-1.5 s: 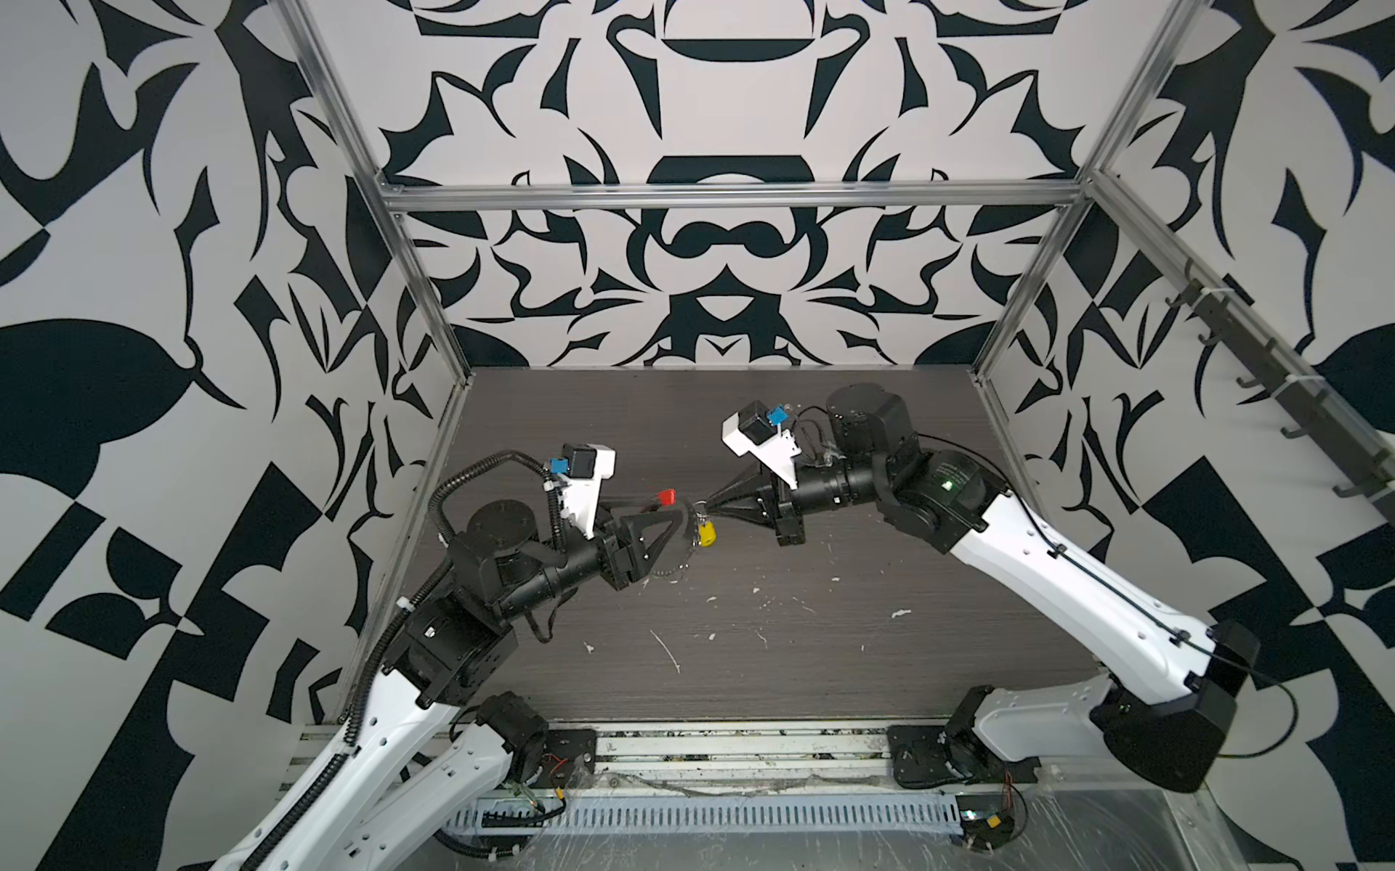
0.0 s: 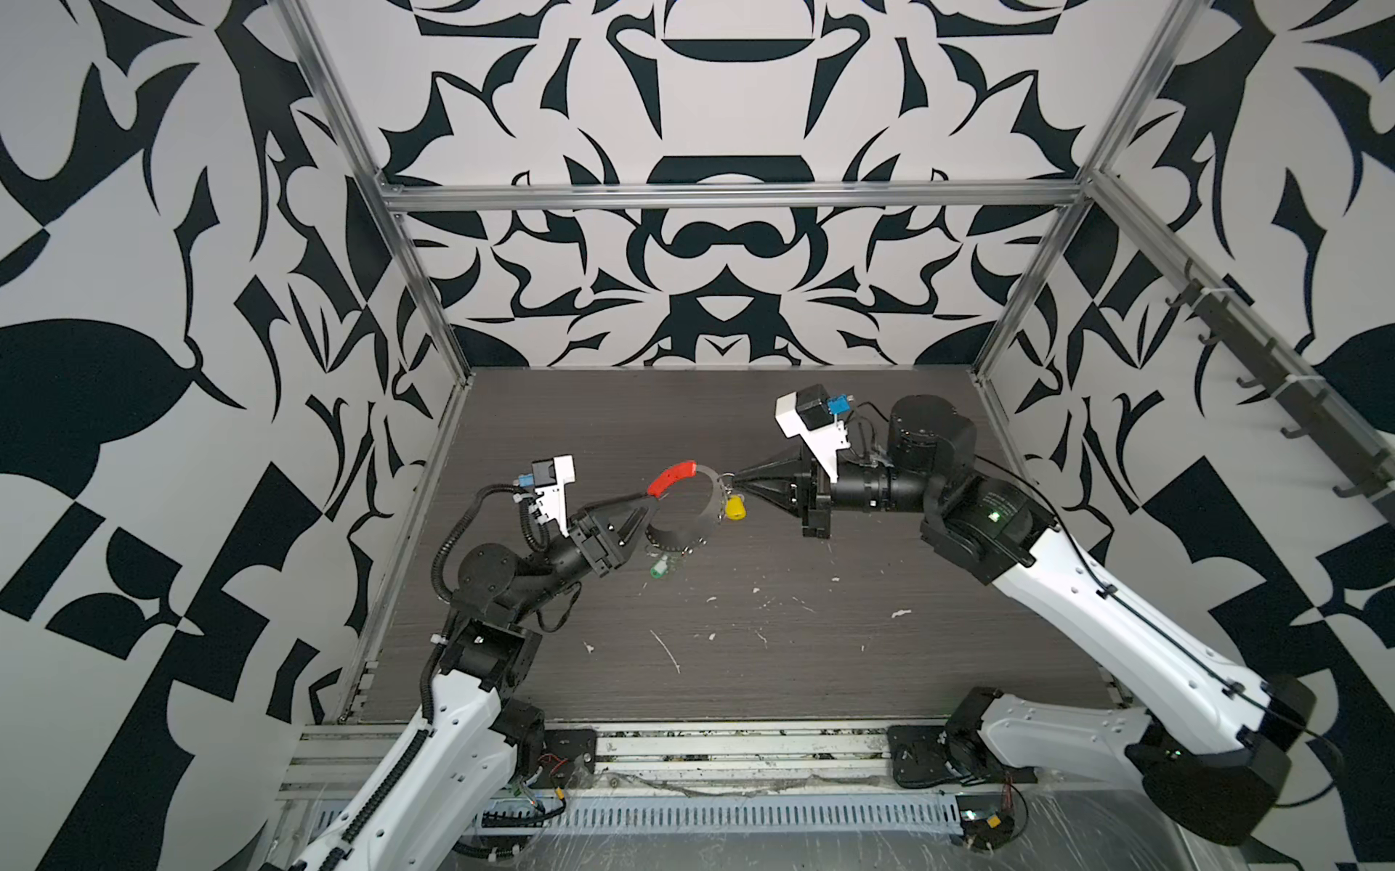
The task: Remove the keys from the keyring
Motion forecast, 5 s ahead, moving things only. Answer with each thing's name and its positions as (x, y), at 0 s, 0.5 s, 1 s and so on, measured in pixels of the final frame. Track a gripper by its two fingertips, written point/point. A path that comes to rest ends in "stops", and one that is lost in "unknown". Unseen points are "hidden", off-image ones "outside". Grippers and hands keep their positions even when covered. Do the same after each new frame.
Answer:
large metal keyring with red grip: (687, 505) (688, 512) (690, 518) (691, 525) (692, 531) (689, 538) (712, 529) (732, 527) (732, 533) stops
yellow-capped key: (735, 505) (739, 510) (743, 515) (748, 520) hidden (748, 525) (726, 528) (724, 521) (717, 529) stops
robot's left gripper: (648, 496)/(655, 500) (646, 500)/(647, 500) (649, 498)/(649, 498) (655, 508)/(655, 508) (658, 511)/(658, 511) (655, 507)/(654, 507) (633, 497)/(642, 502) (648, 484)/(657, 496) (696, 506)/(703, 519) stops
robot's right gripper: (734, 480)/(734, 479) (732, 478)/(732, 478) (732, 490)/(732, 490) (742, 498)/(742, 497) (748, 508)/(748, 508) (749, 513)/(749, 513) (733, 498)/(733, 497) (721, 501)/(720, 500) (713, 506)/(713, 505) stops

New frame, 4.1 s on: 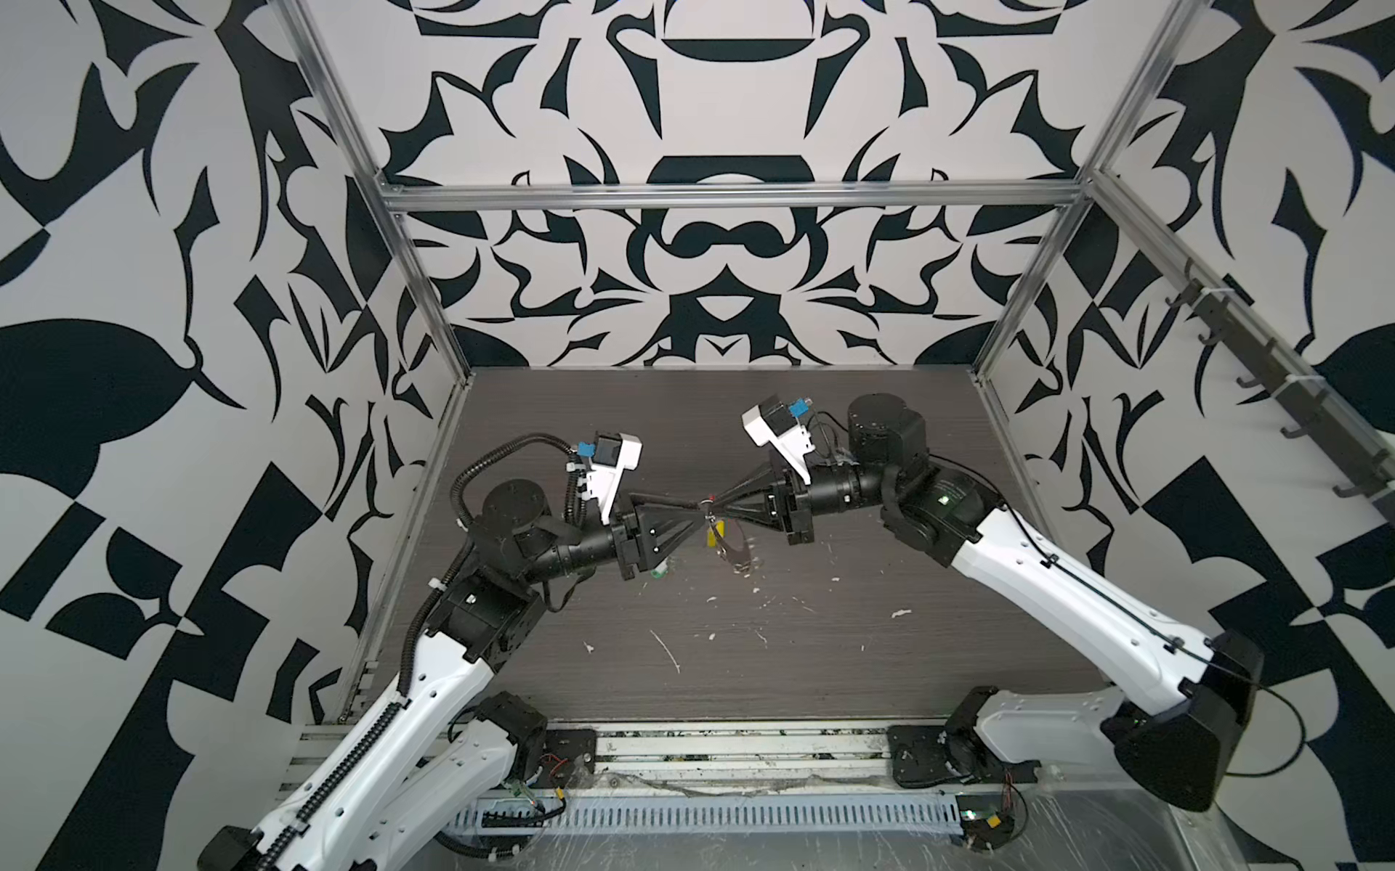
large metal keyring with red grip: (730, 536) (727, 537) (720, 539) (701, 531) (706, 507) (709, 516) (711, 515) (703, 531) (704, 541) (712, 547) (725, 555)
robot's left gripper: (694, 505)/(702, 515) (701, 500)/(705, 505) (703, 505)/(706, 510) (702, 500)/(702, 500) (696, 477)/(696, 477) (701, 486)/(701, 486) (704, 478)/(704, 478) (703, 496)/(703, 496) (704, 503)/(704, 503) (707, 515)/(707, 515) (711, 524)/(711, 524)
robot's right gripper: (714, 507)/(714, 507) (715, 514)/(715, 514) (715, 512)/(715, 512) (723, 500)/(725, 489) (735, 494)/(739, 475) (729, 495)/(731, 474) (745, 499)/(750, 478) (740, 514)/(745, 495) (733, 524)/(738, 502) (713, 568)/(717, 540) (715, 556)/(723, 525)

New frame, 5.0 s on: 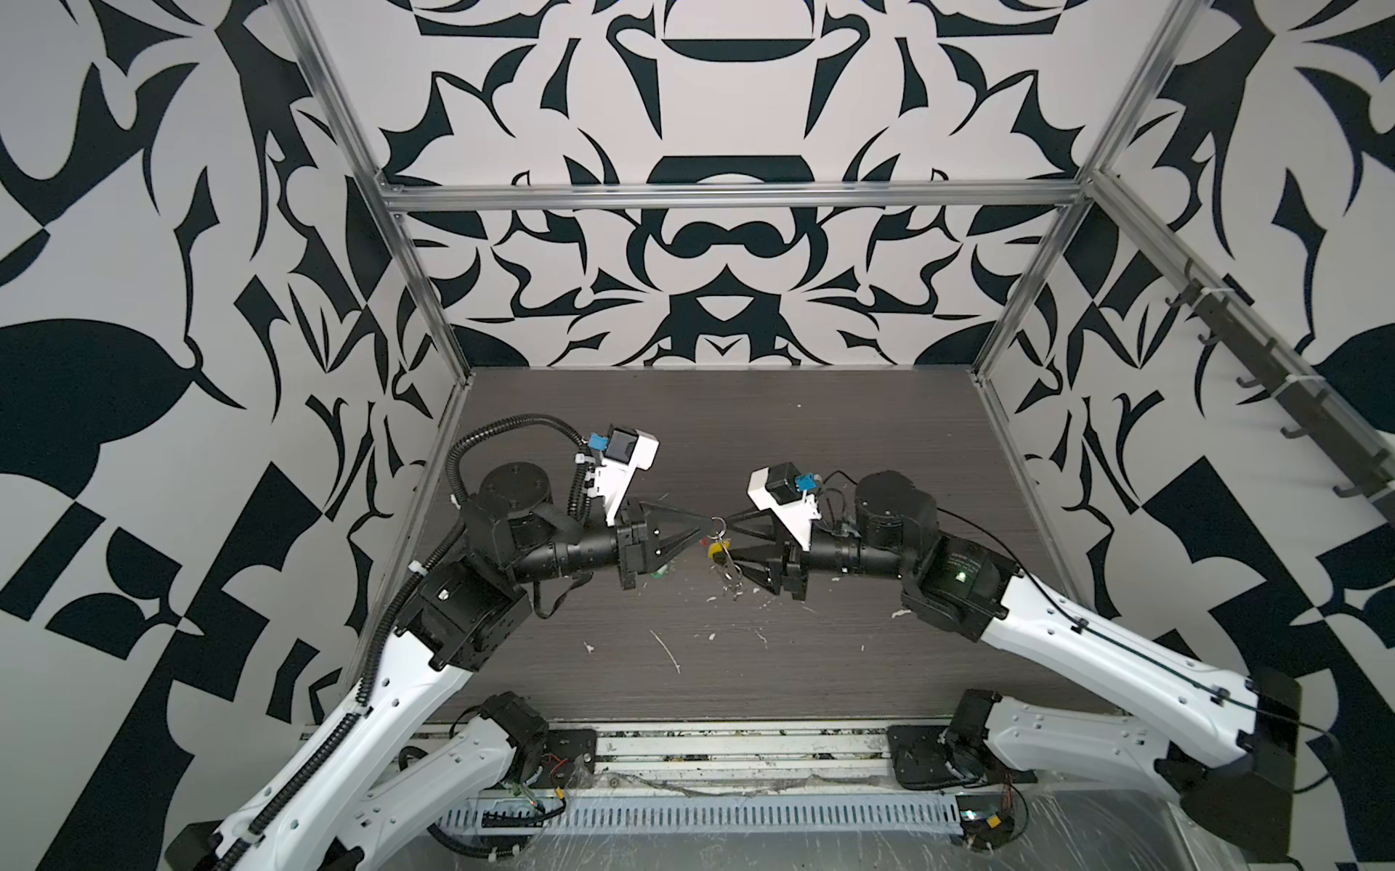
large metal keyring with red grip: (726, 555) (717, 557) (709, 570) (705, 580) stops
robot's left gripper: (711, 524)/(711, 524) (710, 523)/(710, 523) (704, 537)/(704, 537) (702, 544)/(702, 544) (702, 554)/(702, 554) (702, 557)/(702, 557) (701, 558)/(701, 558) (694, 561)/(694, 561) (681, 553)/(681, 553) (689, 553)/(689, 553) (695, 552)/(695, 552)
robot's right gripper: (715, 556)/(723, 525) (707, 549)/(710, 530) (715, 545)/(715, 543) (714, 546)/(715, 544) (710, 548)/(710, 546) (710, 547)/(710, 545) (706, 548)/(705, 547) (700, 555)/(699, 553) (700, 558)/(700, 557) (705, 557)/(704, 555) (706, 543)/(706, 542)

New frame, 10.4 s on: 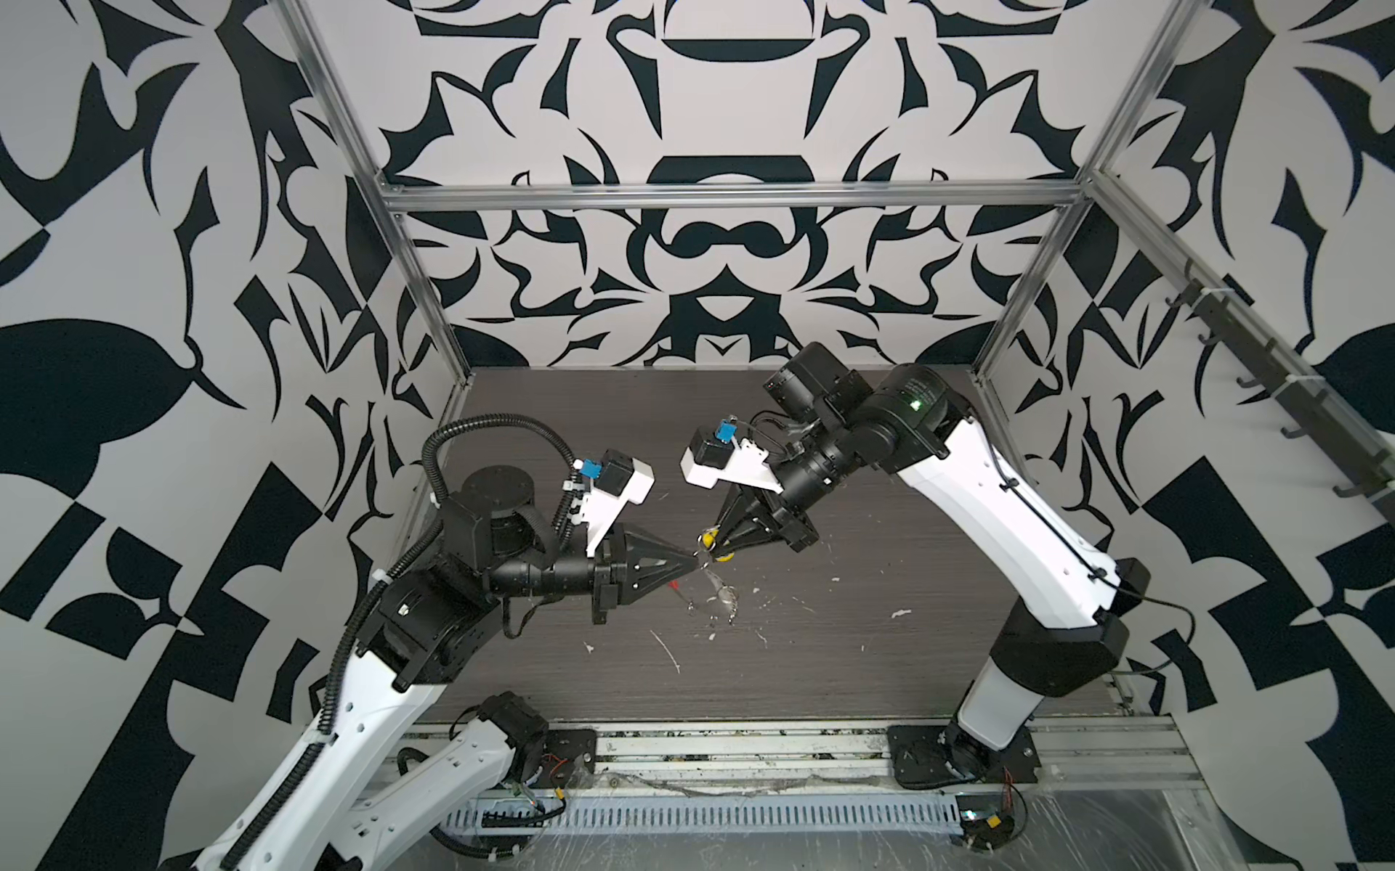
large metal keyring with red grip: (704, 586) (704, 586) (700, 592) (696, 589) (695, 581) (691, 616) (708, 577) (711, 580) (714, 583) (707, 569) (700, 553)
yellow-capped key: (715, 544) (709, 541) (701, 546) (696, 559) (695, 557) (697, 608) (711, 581) (711, 579) (711, 577) (706, 566) (700, 552)
robot's left gripper: (696, 565)/(696, 565) (700, 565)/(700, 565) (695, 569)/(695, 569) (680, 579)/(680, 579) (673, 573)/(673, 573) (684, 580)/(684, 580) (699, 569)/(699, 569) (701, 564)/(701, 564) (700, 559)/(700, 559) (676, 524)/(693, 550) (662, 518)/(676, 535)
robot's right gripper: (711, 547)/(710, 545) (705, 544)/(705, 542) (693, 546)/(692, 545) (694, 571)/(693, 569) (693, 570)/(692, 569) (711, 540)/(712, 519) (739, 528)/(739, 490) (714, 550)/(706, 521) (707, 559)/(701, 537) (700, 545)/(700, 545) (700, 524)/(700, 523)

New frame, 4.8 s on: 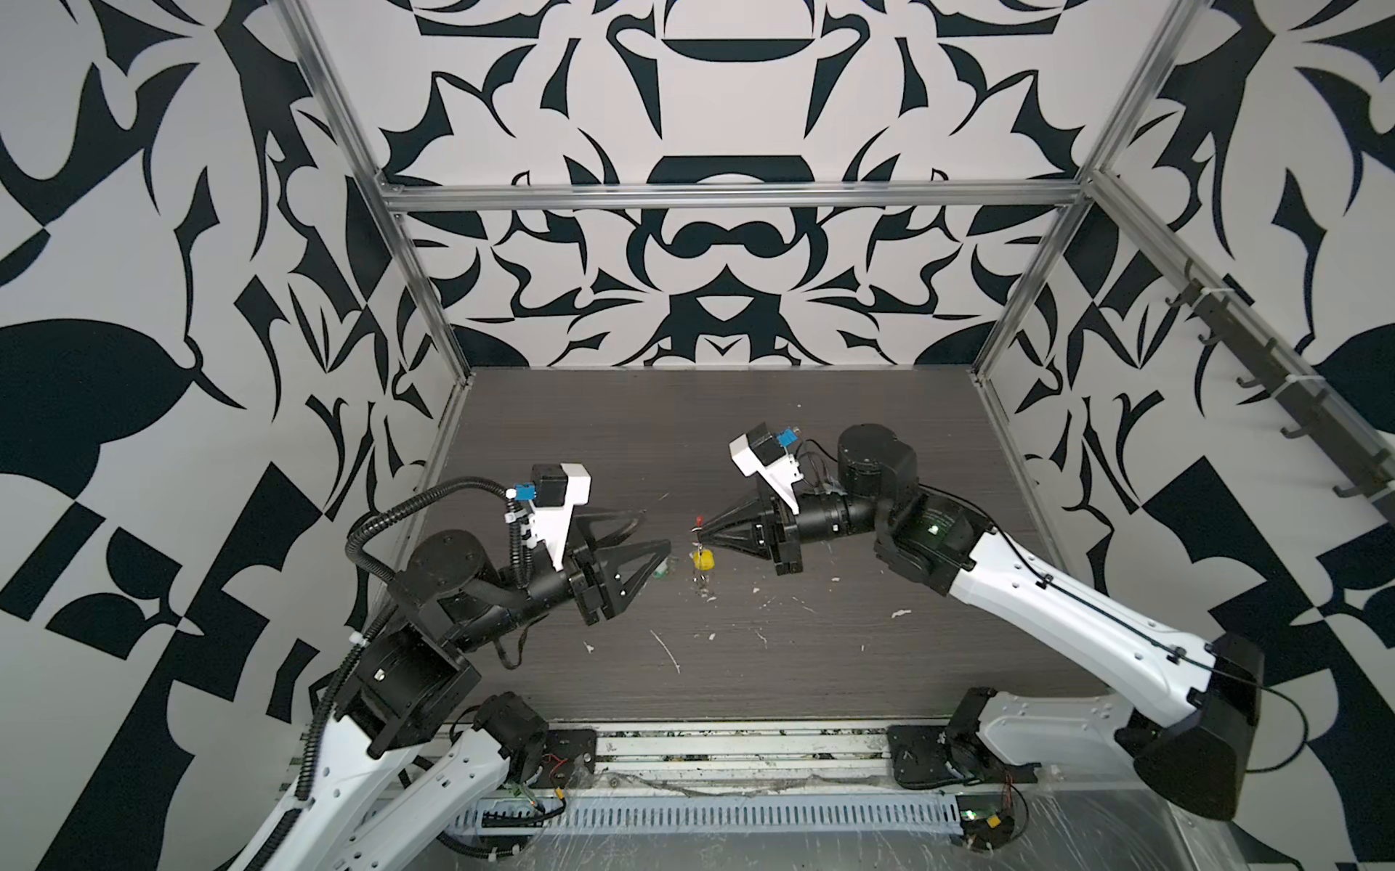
yellow-capped key: (702, 557) (698, 543) (699, 536) (701, 531) (698, 527) (689, 524) (690, 526) (692, 523) (704, 521) (714, 524) (717, 528)
robot's left gripper: (648, 515)/(670, 543) (673, 503)/(685, 520) (690, 501)/(696, 513) (694, 507)/(696, 510) (688, 508)/(688, 508) (681, 503)/(681, 503) (683, 505)/(683, 505) (683, 505)/(683, 505) (684, 516)/(684, 516) (688, 534)/(688, 534) (692, 540)/(692, 540)
robot's right gripper: (701, 535)/(701, 534) (699, 517)/(699, 517) (703, 511)/(703, 511) (703, 510)/(703, 509) (722, 516)/(725, 494) (701, 548)/(709, 516) (685, 543)/(696, 508) (684, 524)/(687, 515) (701, 527)/(701, 526) (712, 531)/(712, 529) (715, 532)/(715, 530)

